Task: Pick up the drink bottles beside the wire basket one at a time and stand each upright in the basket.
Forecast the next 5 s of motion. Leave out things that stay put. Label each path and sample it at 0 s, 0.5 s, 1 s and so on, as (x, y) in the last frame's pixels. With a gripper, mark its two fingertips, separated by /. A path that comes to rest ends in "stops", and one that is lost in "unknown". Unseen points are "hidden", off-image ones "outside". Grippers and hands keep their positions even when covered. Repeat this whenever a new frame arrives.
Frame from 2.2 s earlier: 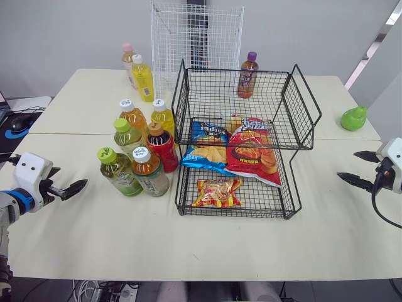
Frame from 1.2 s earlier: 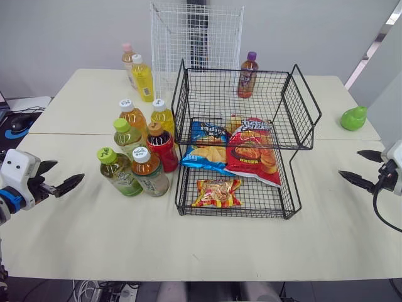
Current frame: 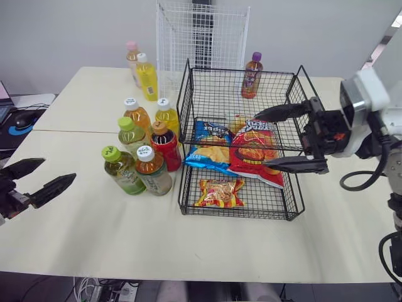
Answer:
green tea bottle with dark green base: (124, 171) (124, 171) (124, 171) (124, 171) (98, 150) (134, 81) (220, 16) (278, 52) (280, 61) (282, 70) (280, 70)
left gripper: (46, 159)/(77, 174) (79, 137)/(116, 143) (97, 140)/(133, 145) (108, 143)/(132, 147) (86, 115)/(103, 121) outside outside (297, 1)/(309, 9) (292, 6)/(311, 20) (286, 11)/(313, 32) (232, 4)/(257, 21)
right gripper: (254, 117)/(261, 164) (249, 120)/(258, 164) (250, 117)/(257, 162) (249, 116)/(255, 160) (258, 112)/(263, 157) (284, 106)/(279, 149) (318, 101)/(298, 140) (346, 101)/(314, 133) (344, 98)/(311, 131) (342, 96)/(308, 128) (333, 98)/(303, 132)

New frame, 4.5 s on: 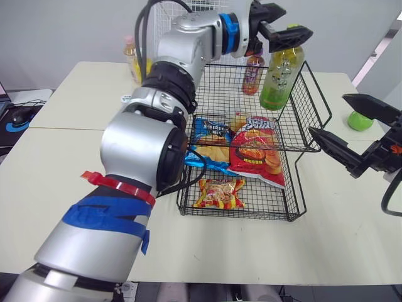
pale green bottle with green cap: hidden hidden (132, 140) (135, 138) (136, 138) (136, 138) (121, 114) (134, 43) (202, 29) (245, 59) (245, 62)
orange drink bottle with white cap: (135, 120) (134, 120) (136, 120) (139, 119) (141, 118) (141, 118) (141, 118) (143, 118) hidden hidden hidden
left gripper: (286, 11)/(313, 32) (232, 4)/(257, 21) (152, 26)/(176, 42) (87, 82)/(113, 95) (101, 109)/(131, 115) (114, 113)/(139, 117) (103, 85)/(121, 91) (77, 38)/(97, 50) outside (240, 13)/(255, 26) (211, 7)/(229, 23)
right gripper: (342, 96)/(308, 128) (333, 98)/(303, 132) (304, 106)/(283, 144) (266, 117)/(256, 158) (262, 118)/(254, 160) (263, 120)/(257, 162) (274, 115)/(264, 157) (293, 109)/(276, 148) (317, 100)/(290, 136) (343, 87)/(308, 123) (336, 89)/(302, 127)

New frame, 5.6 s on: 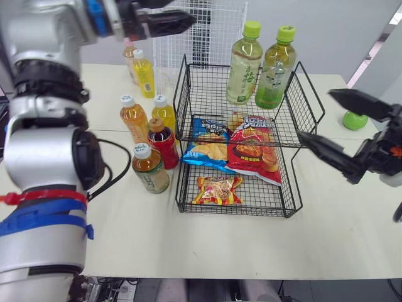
orange drink bottle with white cap: (136, 120) (141, 119) (141, 119) (141, 119) (140, 118) (142, 61) (161, 26) (207, 57) (219, 65) stops
left gripper: (176, 0)/(197, 20) (82, 64)/(107, 79) (105, 96)/(131, 103) (119, 85)/(145, 91) (127, 91)/(145, 95) outside outside (219, 14)/(234, 28) (220, 16)/(240, 36) (195, 6)/(215, 20) (133, 41)/(151, 60)
right gripper: (328, 91)/(296, 131) (282, 116)/(264, 160) (275, 123)/(259, 169) (278, 120)/(262, 167) (278, 120)/(262, 168) (284, 121)/(265, 165) (297, 119)/(272, 159) (315, 115)/(285, 151) (320, 113)/(289, 149) (319, 111)/(288, 148) (284, 134)/(264, 179)

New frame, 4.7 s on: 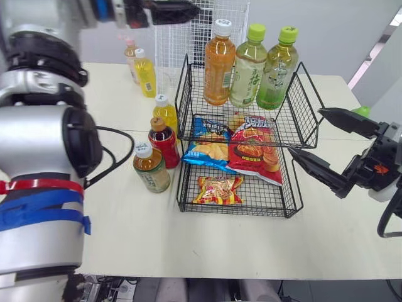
brown tea bottle with green label and white cap: (152, 168) (150, 169) (155, 167) (155, 167) (149, 164) (139, 159) (138, 139) (175, 64) (239, 59) (273, 80) (276, 86)
left gripper: (182, 0)/(202, 11) (100, 69)/(117, 93) (121, 142)/(142, 161) (130, 139)/(156, 153) (133, 134)/(157, 145) (132, 128)/(148, 137) (131, 123)/(142, 131) outside (293, 26)/(305, 47) (295, 30)/(306, 52) (297, 35)/(307, 62)
right gripper: (318, 110)/(287, 148) (261, 150)/(249, 199) (262, 111)/(258, 156) (252, 132)/(247, 176) (250, 137)/(244, 182) (254, 131)/(246, 177) (263, 126)/(252, 172) (288, 119)/(272, 164) (309, 118)/(287, 159) (320, 117)/(294, 156) (329, 113)/(300, 152)

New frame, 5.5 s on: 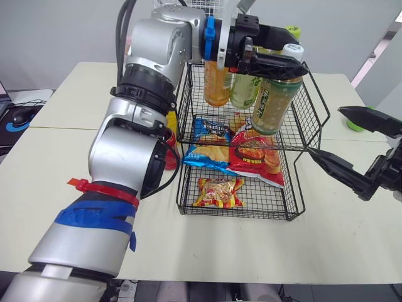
red-labelled bottle with orange cap: (164, 145) (166, 145) (167, 145) (169, 144) (168, 144) (168, 144) (141, 111) (160, 46) (212, 67) (240, 86) (245, 89)
left gripper: (299, 40)/(308, 71) (246, 62)/(260, 86) (193, 83)/(211, 101) (139, 104)/(163, 116) (149, 115)/(176, 123) (157, 120)/(174, 123) (131, 78)/(146, 88) outside (242, 36)/(254, 57) (247, 40)/(259, 59) (255, 45)/(266, 68)
right gripper: (337, 109)/(306, 148) (315, 116)/(290, 157) (292, 123)/(274, 165) (269, 130)/(258, 174) (272, 130)/(260, 173) (275, 129)/(262, 173) (277, 129)/(264, 169) (276, 135)/(261, 173) (314, 117)/(294, 161) (331, 110)/(309, 156) (329, 114)/(308, 159)

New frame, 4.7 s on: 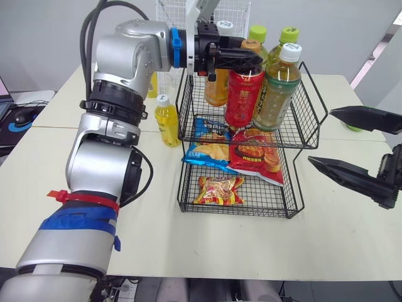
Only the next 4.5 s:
yellow drink bottle with white cap: (166, 122) (166, 122) (167, 122) (169, 121) (169, 121) (169, 121) (162, 118) (150, 96) (159, 56) (180, 35)
left gripper: (251, 42)/(263, 60) (239, 37)/(248, 62) (181, 28)/(193, 53) (135, 48)/(157, 65) (151, 84)/(175, 96) (159, 89)/(175, 96) (158, 87)/(170, 92) (144, 55)/(157, 63) (138, 18)/(151, 27) outside
right gripper: (329, 112)/(308, 157) (329, 113)/(308, 158) (311, 116)/(290, 163) (280, 127)/(259, 173) (267, 136)/(244, 180) (265, 136)/(242, 180) (270, 130)/(246, 173) (293, 118)/(267, 160) (312, 115)/(286, 157) (312, 118)/(286, 160)

